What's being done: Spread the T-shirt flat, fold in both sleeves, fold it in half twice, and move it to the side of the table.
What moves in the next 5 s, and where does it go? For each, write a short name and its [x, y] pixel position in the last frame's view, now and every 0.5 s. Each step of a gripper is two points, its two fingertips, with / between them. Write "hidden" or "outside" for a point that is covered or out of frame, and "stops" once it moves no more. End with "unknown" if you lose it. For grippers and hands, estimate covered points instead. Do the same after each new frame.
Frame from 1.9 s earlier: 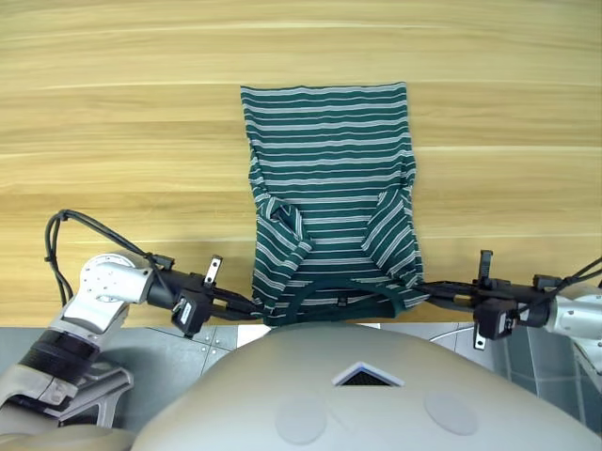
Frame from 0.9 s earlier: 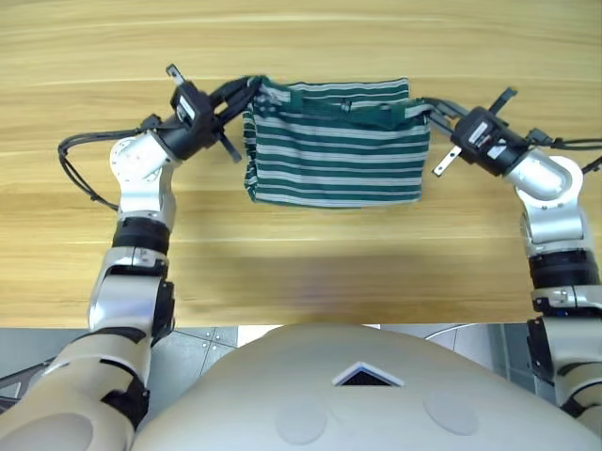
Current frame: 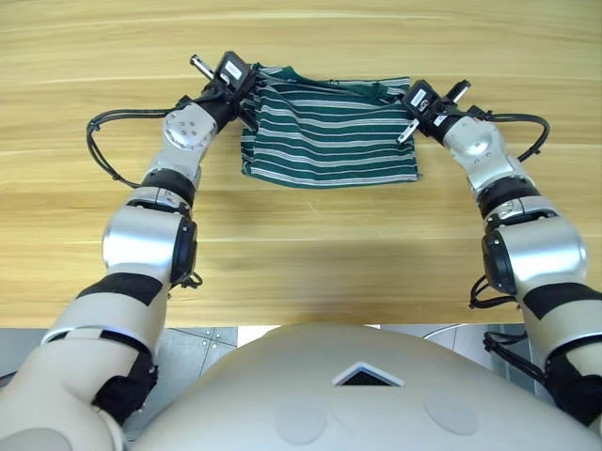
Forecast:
green striped T-shirt: [329, 129] [330, 127] [330, 126] [330, 126] [334, 157] [338, 180] [329, 156] [347, 135] [338, 156] [322, 176] [331, 181]
left gripper: [261, 75]/[259, 70] [221, 59]/[222, 51] [181, 43]/[185, 31] [209, 38]/[214, 28] [216, 45]/[221, 36] [219, 50]/[224, 42] [221, 57]/[225, 49] [225, 62]/[230, 54] [229, 66]/[233, 59] [233, 70]/[237, 63] [236, 72]/[241, 65]
right gripper: [402, 98]/[404, 94] [414, 86]/[441, 78] [427, 74]/[478, 62] [406, 130]/[449, 79] [372, 182]/[405, 118] [343, 179]/[374, 110] [310, 152]/[332, 90] [322, 118]/[355, 65] [316, 120]/[368, 75] [337, 149]/[381, 100] [368, 176]/[399, 123]

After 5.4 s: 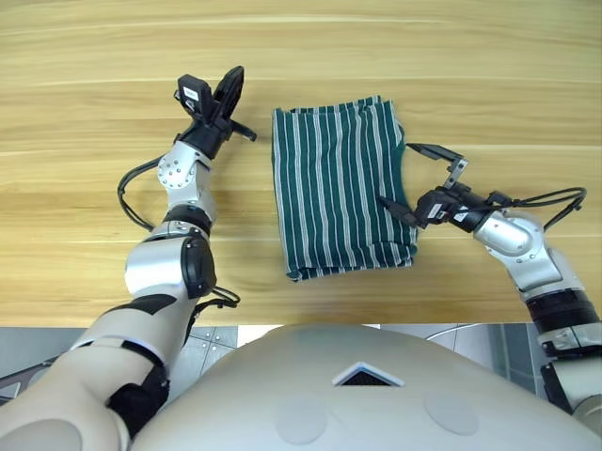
green striped T-shirt: [342, 189] [342, 189] [342, 189] [342, 189] [342, 189] [343, 193] [346, 203] [348, 214] [348, 216] [345, 213] [343, 210]
left gripper: [238, 73]/[243, 66] [248, 70]/[255, 61] [276, 185]/[277, 203] [298, 247]/[293, 288] [309, 243]/[299, 289] [310, 256]/[301, 289] [302, 264]/[297, 285] [294, 273]/[292, 281] [290, 256]/[290, 259] [290, 221]/[290, 224] [290, 187]/[290, 190]
right gripper: [377, 196]/[405, 144] [435, 117]/[506, 47] [430, 208]/[464, 149] [420, 267]/[429, 215] [405, 272]/[409, 225] [401, 270]/[403, 238] [403, 281]/[404, 261] [405, 292]/[405, 283] [406, 273]/[406, 269] [407, 234]/[407, 230] [408, 195]/[409, 190]

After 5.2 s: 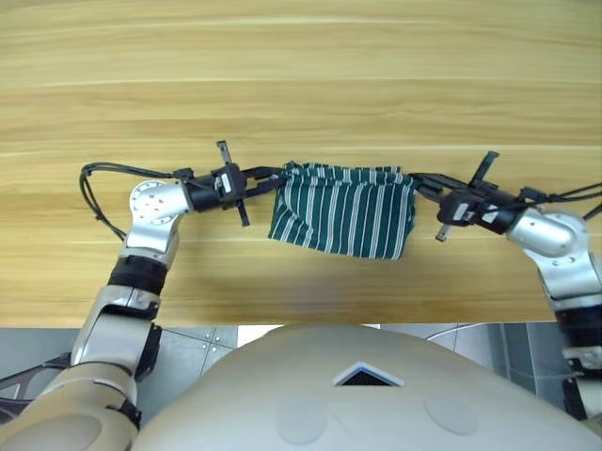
green striped T-shirt: [342, 209] [340, 188] [338, 168] [337, 152] [337, 152] [337, 152] [337, 152] [337, 154] [339, 152] [343, 147] [348, 141]
left gripper: [290, 173]/[290, 177] [288, 144]/[280, 140] [286, 114]/[270, 104] [278, 64]/[257, 53] [273, 80]/[271, 73] [290, 124]/[290, 125] [304, 148]/[304, 151] [294, 157]/[294, 160] [294, 157]/[294, 160] [298, 156]/[298, 158] [301, 146]/[301, 149]
right gripper: [408, 179]/[409, 175] [406, 163]/[420, 152] [404, 147]/[430, 128] [403, 133]/[440, 107] [411, 77]/[458, 42] [345, 106]/[358, 81] [328, 126]/[328, 119] [327, 137]/[327, 133] [346, 121]/[347, 118] [371, 99]/[372, 96] [385, 84]/[387, 80]

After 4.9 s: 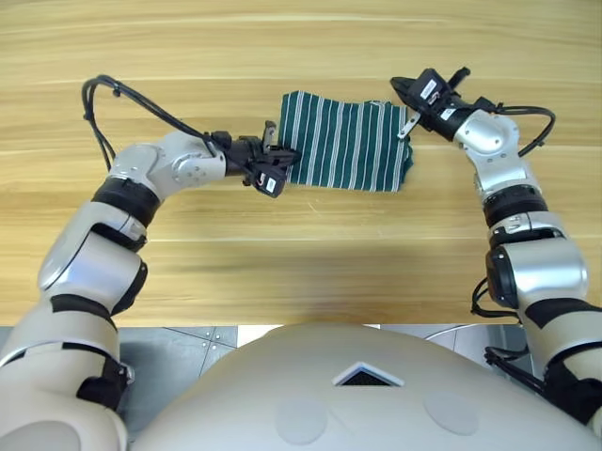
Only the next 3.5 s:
green striped T-shirt: [345, 144] [360, 128] [411, 121] [532, 143] [546, 148] stops
left gripper: [301, 154]/[301, 157] [299, 113]/[299, 117] [296, 84]/[296, 87] [273, 86]/[275, 89] [231, 70]/[232, 68] [212, 83]/[213, 80] [168, 83]/[168, 79] [158, 91]/[157, 87]
right gripper: [390, 82]/[392, 78] [364, 93]/[367, 90] [386, 101]/[389, 99] [535, 69]/[538, 68] [527, 0]/[531, 0] [352, 96]/[355, 94] [411, 72]/[412, 69] [424, 83]/[425, 80]

